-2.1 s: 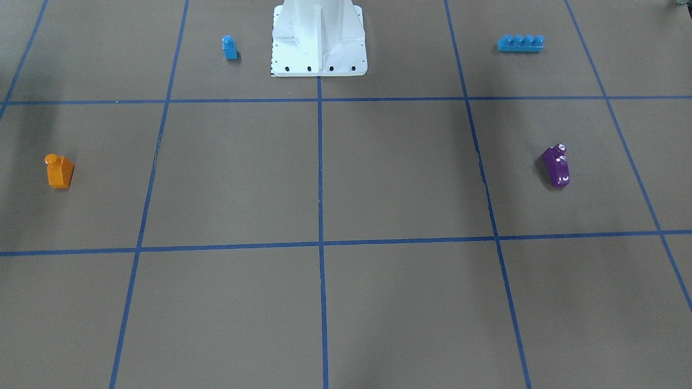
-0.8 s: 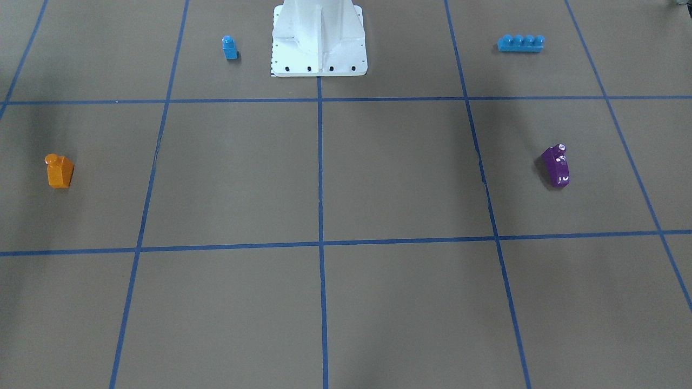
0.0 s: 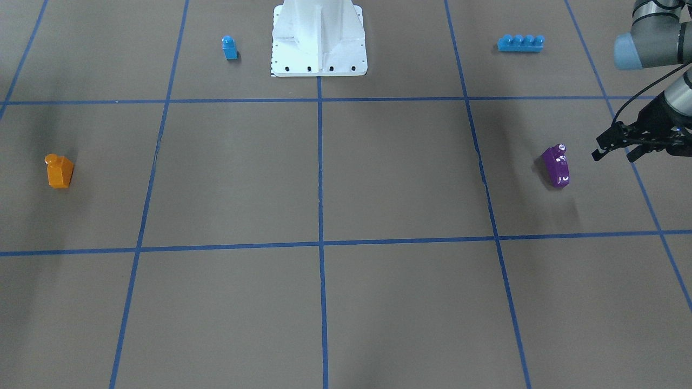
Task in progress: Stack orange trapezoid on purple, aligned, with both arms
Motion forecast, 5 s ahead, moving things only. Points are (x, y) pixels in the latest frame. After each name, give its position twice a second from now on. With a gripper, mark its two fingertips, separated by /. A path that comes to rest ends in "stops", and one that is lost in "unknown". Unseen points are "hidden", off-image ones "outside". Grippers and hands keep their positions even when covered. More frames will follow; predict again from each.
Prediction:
purple trapezoid block: (556, 166) (556, 166) (540, 164) (522, 162) (501, 160) (430, 166) (359, 172) (325, 175) stops
robot's left gripper: (632, 161)/(598, 159) (585, 163)/(553, 164) (568, 165)/(543, 166) (556, 163)/(543, 163) (499, 156)/(485, 156) (398, 168)/(384, 166) (344, 175)/(330, 174) (329, 173)/(316, 173) stops

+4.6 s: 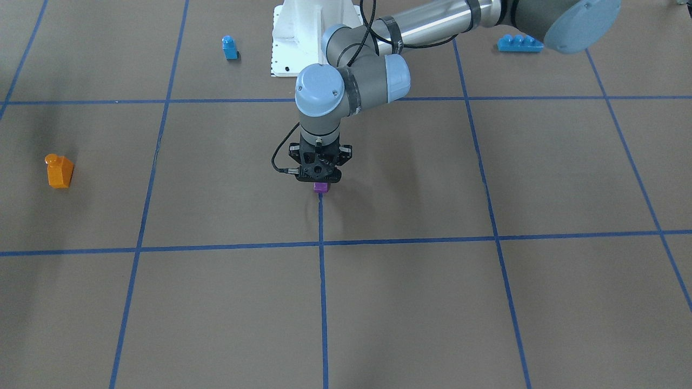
orange trapezoid block: (59, 171) (59, 171) (59, 171) (59, 171) (59, 171) (59, 171) (60, 171) (61, 171) (63, 172) (93, 177) (142, 187)
robot's left gripper: (328, 171)/(315, 170) (328, 170)/(314, 169) (338, 167)/(302, 165) (361, 157)/(322, 154) (456, 141)/(415, 133) (504, 145)/(463, 134) stops
robot's right gripper: outside outside outside outside (35, 159)/outside (65, 163)/(24, 166) (67, 168)/(36, 170) (70, 168)/(43, 171) (67, 170)/(53, 171) (88, 173)/(73, 176) (142, 188)/(126, 191)

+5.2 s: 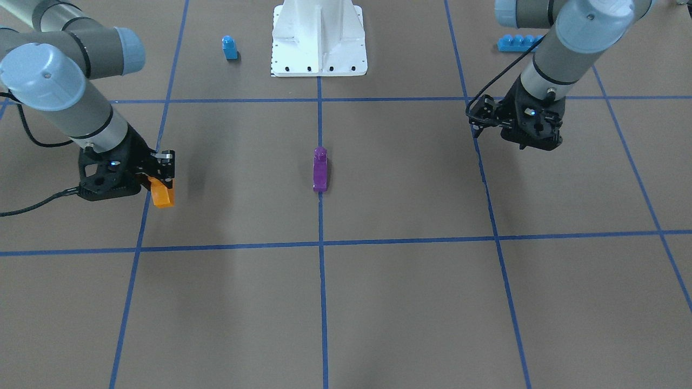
orange trapezoid block: (161, 190) (237, 177) (294, 164) (309, 154) (314, 151) (315, 152) stops
robot's left gripper: (522, 146)/(480, 136) (567, 148)/(524, 135) stops
robot's right gripper: (172, 186)/(156, 188) (257, 170)/(242, 171) (305, 161)/(290, 161) (322, 151)/(307, 151) (323, 150)/(309, 149) (323, 151)/(309, 151) (324, 151)/(310, 150) stops

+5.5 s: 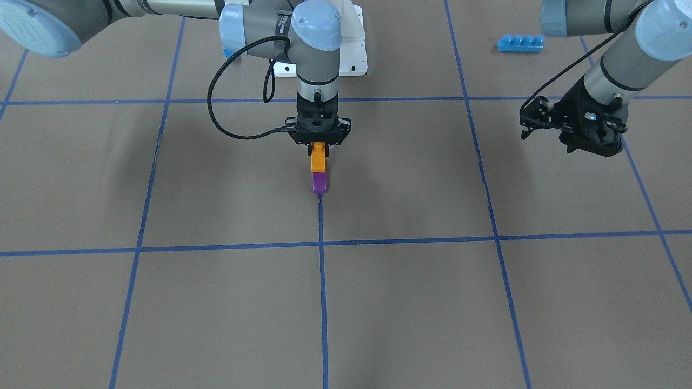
robot's left gripper: (569, 149)/(526, 137) (569, 150)/(526, 138) (569, 151)/(526, 138) (569, 150)/(526, 138) (570, 150)/(527, 137) (607, 153)/(562, 139) outside/(666, 144) outside outside outside outside
robot's right gripper: (326, 156)/(312, 156) (327, 156)/(313, 156) (326, 157)/(312, 157) (330, 157)/(307, 157) (333, 159)/(294, 158) (256, 173)/(209, 175) (68, 190)/(10, 200) outside outside outside outside

